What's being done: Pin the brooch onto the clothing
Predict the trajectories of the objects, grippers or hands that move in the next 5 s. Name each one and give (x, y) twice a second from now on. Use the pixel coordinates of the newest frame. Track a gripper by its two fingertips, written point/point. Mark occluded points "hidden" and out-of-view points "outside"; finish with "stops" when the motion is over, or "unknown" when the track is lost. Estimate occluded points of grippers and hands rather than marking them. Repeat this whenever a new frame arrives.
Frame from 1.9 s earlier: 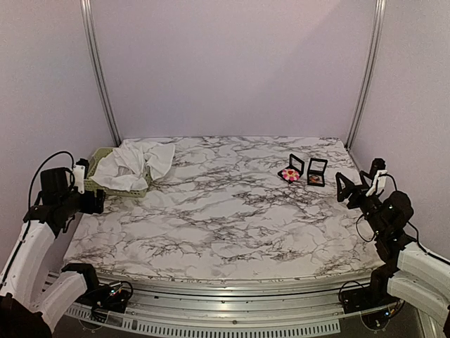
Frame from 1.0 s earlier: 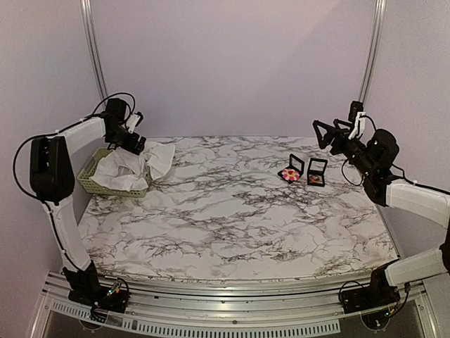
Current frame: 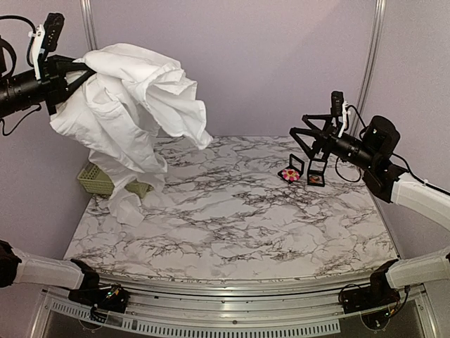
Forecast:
white button-up shirt: (132, 116) (172, 203) (181, 218) (183, 225) (183, 225) (194, 209) (189, 178) (171, 141) (162, 123) (192, 179) (204, 192)
robot's left gripper: (101, 67)/(101, 68) (168, 146)/(169, 146) (197, 152)/(201, 155) (157, 129)/(176, 147) (138, 186)/(150, 204) (154, 193)/(155, 193) (113, 87)/(113, 87) (83, 86)/(83, 86) (82, 63)/(82, 63) (213, 208)/(213, 224) (203, 180)/(207, 198)
robot's right gripper: (291, 131)/(302, 118) (276, 138)/(284, 124) (225, 185)/(235, 169) (207, 183)/(229, 173) (186, 195)/(204, 186) (218, 187)/(218, 187) (250, 114)/(251, 113) (246, 82)/(247, 82) (242, 39)/(243, 38) (252, 139)/(268, 138) (274, 138)/(294, 136)

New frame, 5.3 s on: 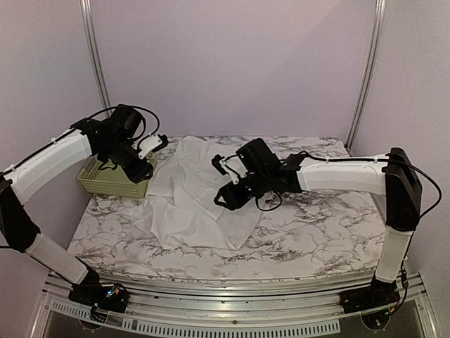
white button-up shirt: (206, 192) (212, 195) (220, 199) (227, 202) (228, 202) (228, 203) (228, 204) (229, 204) (225, 187) (223, 168) (220, 156)
green plastic basket: (118, 173) (118, 173) (120, 170) (126, 163) (131, 157) stops
robot's left gripper: (142, 166)/(151, 177) (122, 177)/(132, 189) (128, 180)/(132, 196) (135, 153)/(141, 168) (145, 157)/(153, 180) (173, 202)/(176, 223) (175, 203)/(176, 225) (160, 214)/(160, 214) (136, 146)/(137, 146) (128, 130)/(128, 130) (130, 112)/(130, 112)
robot's right gripper: (218, 200)/(228, 193) (238, 222)/(246, 220) (274, 217)/(284, 215) (272, 218)/(282, 216) (265, 212)/(284, 210) (275, 246)/(294, 242) (277, 238)/(278, 238) (287, 234)/(287, 234) (284, 163)/(285, 163) (299, 120)/(299, 120) (297, 107)/(297, 107)

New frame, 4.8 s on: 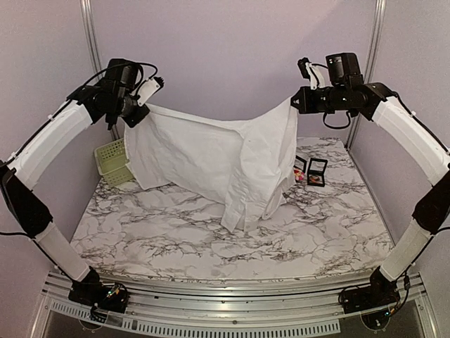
white button-up shirt: (221, 159) (218, 170) (215, 207) (210, 213) (209, 214) (201, 216) (199, 218) (199, 219) (211, 220) (217, 215) (217, 215)
robot's left gripper: (137, 108)/(137, 108) (127, 154)/(128, 154) (123, 231)/(123, 232) (117, 214)/(119, 236) (135, 206)/(139, 220) (121, 216)/(124, 232) (118, 173)/(130, 187) (122, 189)/(126, 192) (129, 194)/(129, 194) (125, 186)/(130, 191) (124, 165)/(137, 180)
robot's right gripper: (290, 101)/(290, 101) (293, 169)/(294, 169) (278, 267)/(279, 267) (260, 222)/(269, 219) (260, 172)/(264, 172) (260, 181)/(265, 180) (264, 192)/(277, 191) (264, 206)/(265, 206) (284, 205)/(285, 205) (280, 184)/(288, 184) (288, 161)/(302, 159)

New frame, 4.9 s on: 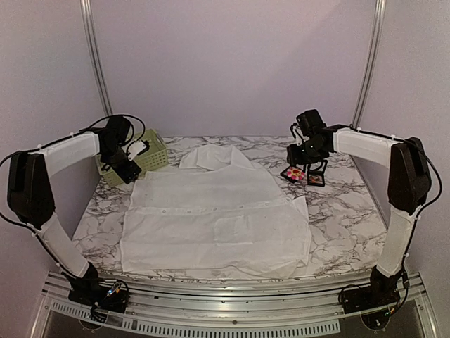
pink flower brooch: (295, 174) (295, 174) (296, 174) (295, 166) (295, 164) (244, 147) (231, 160) (228, 156) (226, 151) (224, 141) (231, 139)
robot's left gripper: (123, 165)/(136, 179) (129, 170)/(142, 186) (130, 171)/(143, 188) (131, 171)/(144, 188) (132, 172)/(144, 189) (132, 139)/(142, 163) (203, 129)/(206, 166) (223, 146)/(225, 164) (227, 162)/(227, 162) (215, 141)/(215, 141) (222, 136)/(222, 136)
robot's right gripper: (289, 161)/(302, 159) (286, 171)/(297, 168) (291, 170)/(292, 169) (291, 163)/(291, 163) (288, 161)/(289, 161) (242, 138)/(242, 138) (228, 153)/(228, 152) (232, 151)/(232, 151) (233, 150)/(231, 146) (269, 138)/(263, 121) (249, 144)/(243, 125)

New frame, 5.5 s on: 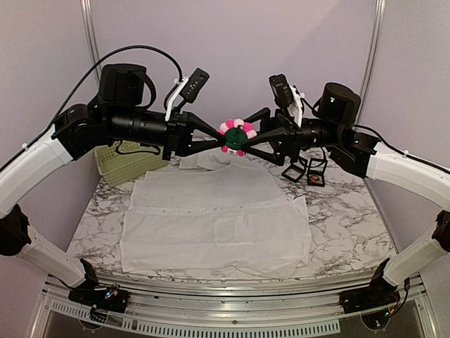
pink flower brooch: (237, 137) (239, 140) (240, 140) (238, 140) (236, 144) (236, 145) (233, 145) (234, 143) (234, 146) stops
robot's left gripper: (226, 141)/(226, 141) (229, 144)/(229, 145) (229, 145)/(229, 146) (227, 145)/(227, 145) (226, 148)/(226, 149) (225, 149)/(225, 149) (222, 149)/(225, 161) (224, 148)/(227, 158) (222, 128)/(230, 143) (226, 140)/(229, 147) (229, 144)/(230, 146)
robot's right gripper: (241, 147)/(233, 130) (237, 145)/(232, 134) (234, 143)/(230, 135) (231, 141)/(229, 133) (235, 148)/(233, 135) (241, 152)/(239, 143) (240, 150)/(240, 149) stops

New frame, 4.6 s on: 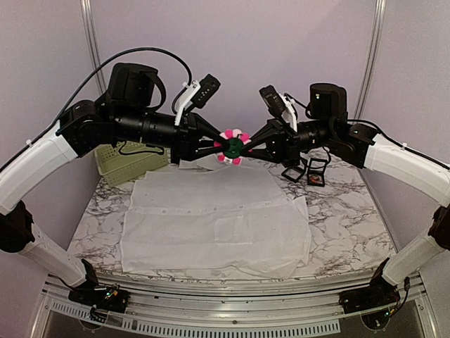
robot's right gripper: (240, 153)/(239, 152) (241, 154)/(238, 150) (244, 160)/(236, 144) (242, 148)/(237, 138) (237, 152)/(233, 144) (238, 154)/(233, 145) (236, 153)/(233, 147) (233, 150)/(232, 147) (229, 147)/(227, 143) stops

